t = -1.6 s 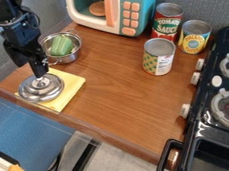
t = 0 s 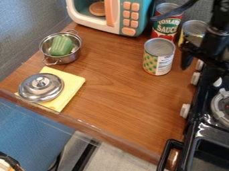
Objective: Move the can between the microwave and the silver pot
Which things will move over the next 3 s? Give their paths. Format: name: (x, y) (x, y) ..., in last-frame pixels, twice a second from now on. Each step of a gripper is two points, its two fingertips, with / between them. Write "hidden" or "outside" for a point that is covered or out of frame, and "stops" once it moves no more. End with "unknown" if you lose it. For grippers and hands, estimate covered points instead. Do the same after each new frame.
pineapple-patterned can with white label: (159, 57) (157, 56) (155, 56) (135, 51) (117, 46) (102, 42) (99, 41)
black robot gripper: (184, 70)/(210, 85) (178, 64)/(205, 77) (173, 59)/(200, 70) (151, 57)/(176, 65) (129, 53)/(152, 59) (112, 48)/(134, 54) (108, 48)/(131, 54)

